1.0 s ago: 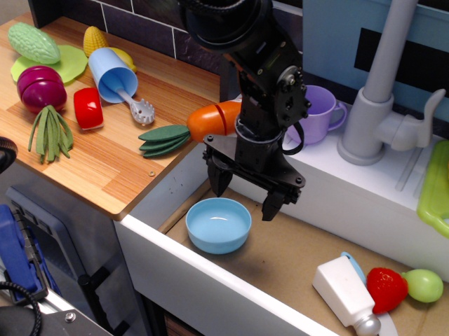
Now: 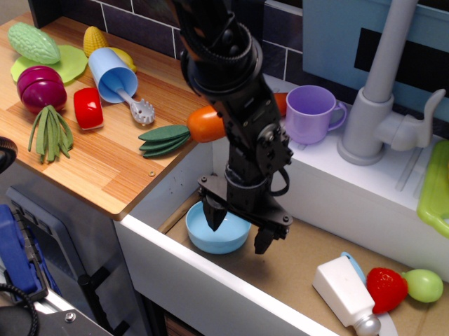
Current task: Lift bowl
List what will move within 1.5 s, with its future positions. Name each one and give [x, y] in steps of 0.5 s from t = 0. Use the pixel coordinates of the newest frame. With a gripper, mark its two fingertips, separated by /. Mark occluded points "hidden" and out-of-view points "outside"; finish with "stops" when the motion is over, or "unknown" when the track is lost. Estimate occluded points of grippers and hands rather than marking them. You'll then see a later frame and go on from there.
light blue bowl: [218, 225] [218, 225] [215, 225] [230, 205]
black robot gripper: [214, 230]/[259, 253] [216, 239]/[246, 258] [236, 234]/[248, 241] [256, 218]/[268, 225]

